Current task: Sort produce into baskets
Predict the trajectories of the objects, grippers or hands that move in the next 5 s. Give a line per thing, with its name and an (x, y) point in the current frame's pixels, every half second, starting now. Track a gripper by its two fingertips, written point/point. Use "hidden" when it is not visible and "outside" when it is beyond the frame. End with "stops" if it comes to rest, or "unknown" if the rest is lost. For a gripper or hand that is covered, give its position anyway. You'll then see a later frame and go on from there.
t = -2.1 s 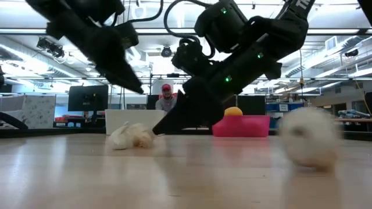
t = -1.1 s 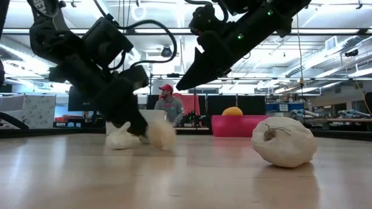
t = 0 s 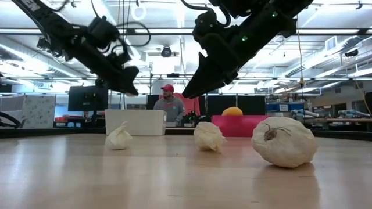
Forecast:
small garlic bulb with stem: (119, 138) (119, 138) (119, 138) (119, 138) (119, 138) (125, 132) (135, 121) (146, 111) (141, 96) hidden hidden
robot's left gripper: (134, 94)/(138, 94) (126, 99)/(134, 99) (139, 93)/(146, 90) (150, 82)/(153, 76) (133, 77)/(131, 69) (129, 108)/(121, 106) (123, 138)/(115, 140) (138, 129)/(137, 129) (145, 89)/(147, 88) (125, 105)/(130, 105) (154, 97)/(156, 92)
robot's right gripper: (184, 95)/(190, 96) (185, 96)/(192, 98) (188, 95)/(195, 100) (187, 89)/(192, 97) (177, 65)/(185, 84) (216, 81)/(221, 98) (217, 63)/(224, 83) (214, 58)/(221, 80) (211, 83)/(220, 96) (200, 85)/(214, 95) (228, 104)/(236, 113)

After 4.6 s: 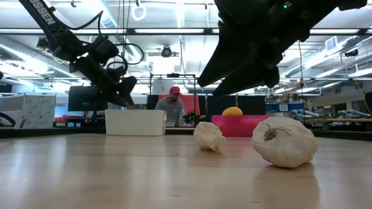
robot's left gripper: (126, 106)/(132, 105) (159, 93)/(159, 88) (186, 69)/(182, 62) (217, 101)/(214, 98) (214, 139)/(211, 142) (190, 120)/(189, 118) (166, 91)/(168, 91) (142, 101)/(148, 102) (168, 93)/(169, 86) (207, 67)/(198, 51) (244, 101)/(242, 88)
robot's right gripper: (200, 85)/(215, 95) (245, 114)/(250, 122) (313, 139)/(299, 140) (339, 149)/(324, 143) (345, 146)/(329, 140) (319, 139)/(310, 133) (276, 109)/(276, 118) (287, 114)/(284, 122) (289, 96)/(279, 111) (330, 99)/(306, 117) (323, 88)/(299, 105)

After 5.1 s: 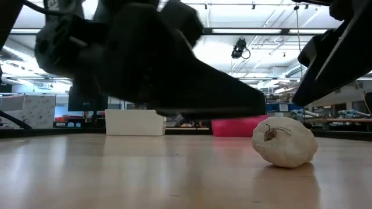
large garlic bulb with roots: (284, 142) (285, 142) (258, 108) (192, 88) (148, 101) hidden hidden hidden hidden hidden hidden
robot's left gripper: (259, 110)/(262, 101) (279, 135)/(292, 137) (273, 111)/(275, 110) (189, 73)/(190, 73) (141, 103)/(144, 103) (136, 102)/(143, 102) (134, 83)/(137, 78) (126, 35)/(123, 27) (123, 26)/(120, 18) (118, 35)/(115, 29) (115, 43)/(112, 38)
robot's right gripper: (320, 87)/(296, 104) (329, 86)/(305, 104) (332, 98)/(311, 111) (321, 111)/(312, 115) (306, 115)/(303, 116) (280, 115)/(287, 116) (228, 65)/(232, 70) outside outside (237, 22)/(237, 22) (243, 40)/(243, 40)

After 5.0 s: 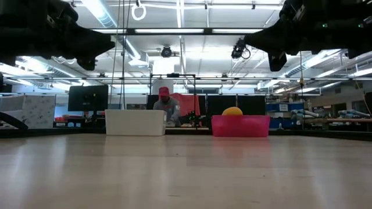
robot's left gripper: (115, 43)/(112, 38) (107, 42)/(103, 36) (100, 42)/(96, 36) (96, 43)/(92, 38) (97, 49)/(92, 44) (97, 47)/(92, 42) (96, 50)/(92, 45) (96, 50)/(92, 45) (96, 52)/(92, 47) (97, 55)/(92, 51) (98, 57)/(94, 53)
robot's right gripper: (243, 40)/(243, 40) (251, 43)/(251, 43) (264, 47)/(264, 47) (266, 47)/(265, 47) (264, 58)/(264, 58) (266, 44)/(266, 45) (277, 37)/(277, 38) (282, 49)/(282, 49) (285, 60)/(285, 60) stops

